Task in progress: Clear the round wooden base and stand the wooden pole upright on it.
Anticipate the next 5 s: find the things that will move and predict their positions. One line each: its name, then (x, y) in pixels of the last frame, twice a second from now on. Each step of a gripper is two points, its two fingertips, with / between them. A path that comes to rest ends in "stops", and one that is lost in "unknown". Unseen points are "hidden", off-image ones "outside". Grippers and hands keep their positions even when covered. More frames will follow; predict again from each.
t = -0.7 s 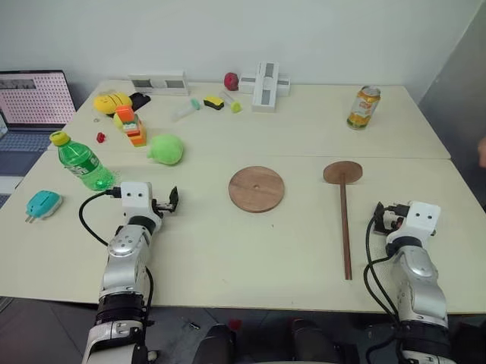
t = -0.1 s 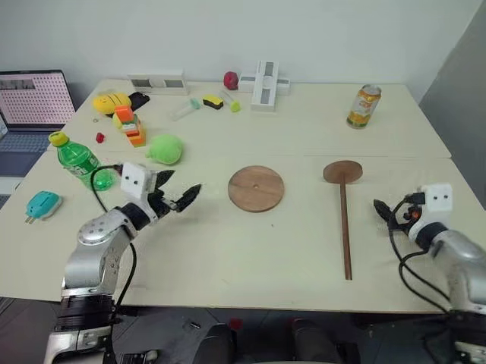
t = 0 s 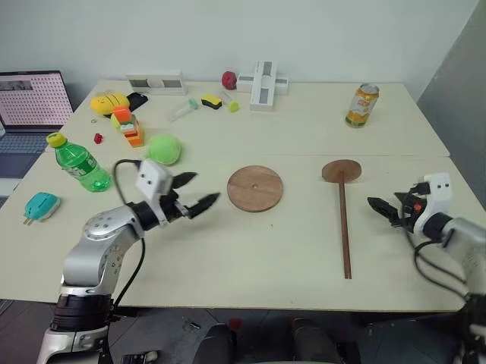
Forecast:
wooden pole with round top: (344, 212) (344, 212) (343, 212) (335, 194) (290, 108) (255, 94) (249, 110) (249, 115) (247, 116) (246, 119) (244, 120)
left gripper: (220, 193)/(198, 174) (238, 210)/(221, 184) (257, 228)/(243, 194) (269, 240)/(258, 202) (252, 228)/(234, 199) (231, 218)/(202, 198) (228, 212)/(197, 195) (228, 209)/(197, 191) (227, 209)/(196, 191) stops
right gripper: (368, 198)/(394, 193) (352, 204)/(370, 201) (337, 210)/(346, 209) (317, 200)/(319, 201) (271, 129)/(276, 127) (240, 112)/(246, 109) (236, 125)/(243, 122) (236, 128)/(243, 125) (234, 130)/(241, 127) (234, 133)/(241, 130) (233, 135)/(240, 132)

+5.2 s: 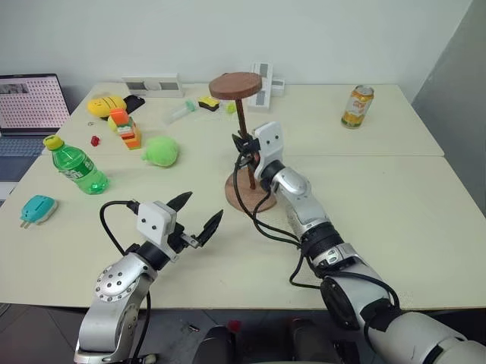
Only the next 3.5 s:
wooden pole with round top: (241, 121) (240, 121) (237, 125) (250, 127) (260, 131) (263, 127) (259, 124) (258, 124)
right gripper: (232, 134)/(238, 131) (230, 136)/(237, 133) (230, 142)/(237, 138) (241, 146)/(247, 143) (247, 150)/(253, 146) (252, 177)/(260, 172) (251, 188)/(266, 179) (250, 188)/(269, 178)

